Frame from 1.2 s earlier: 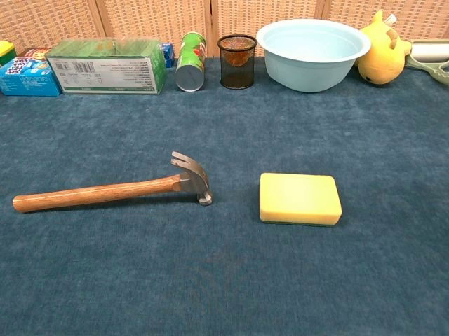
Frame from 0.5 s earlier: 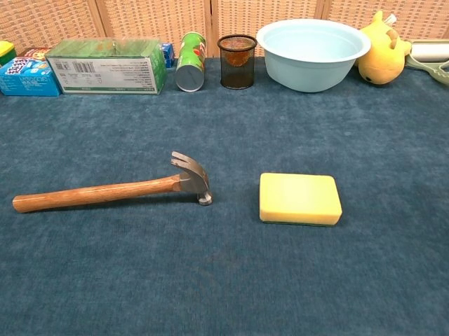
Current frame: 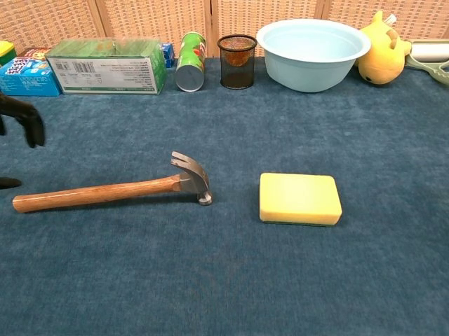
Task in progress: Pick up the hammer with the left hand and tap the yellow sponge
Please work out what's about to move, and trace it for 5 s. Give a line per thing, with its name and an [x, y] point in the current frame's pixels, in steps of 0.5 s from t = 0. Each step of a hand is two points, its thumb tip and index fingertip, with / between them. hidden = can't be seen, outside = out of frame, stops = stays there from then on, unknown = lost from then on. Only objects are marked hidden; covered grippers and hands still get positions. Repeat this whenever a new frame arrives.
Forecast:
wooden-handled claw hammer: [118, 190] [118, 190] [118, 190] [118, 190] [122, 184] [128, 160] [137, 134] [176, 135] [205, 141] [202, 144] [194, 141]
five-fingered robot hand: [20, 183]/[33, 146] [93, 201]/[100, 168] [114, 204]/[126, 177] [129, 206]/[134, 186] [133, 197]/[139, 194] [129, 187]/[139, 186] [135, 161]/[144, 164] [172, 160]/[174, 165] [200, 167]/[200, 171] [200, 170]/[201, 174] [194, 167]/[195, 171]

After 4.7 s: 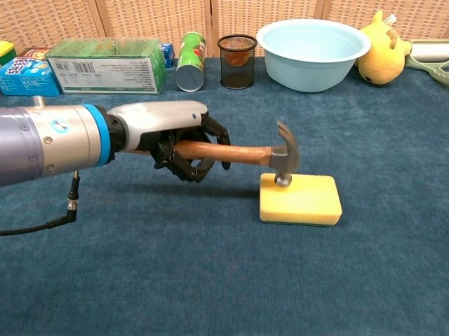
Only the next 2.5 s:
wooden-handled claw hammer: [199, 150] [192, 135] [128, 120] [116, 176] [119, 181] [120, 183]
five-fingered robot hand: [198, 176]/[199, 180] [191, 161]/[193, 165] [133, 140]/[137, 146] [144, 178]/[162, 136] [60, 115]/[68, 88] [10, 77]/[11, 60]

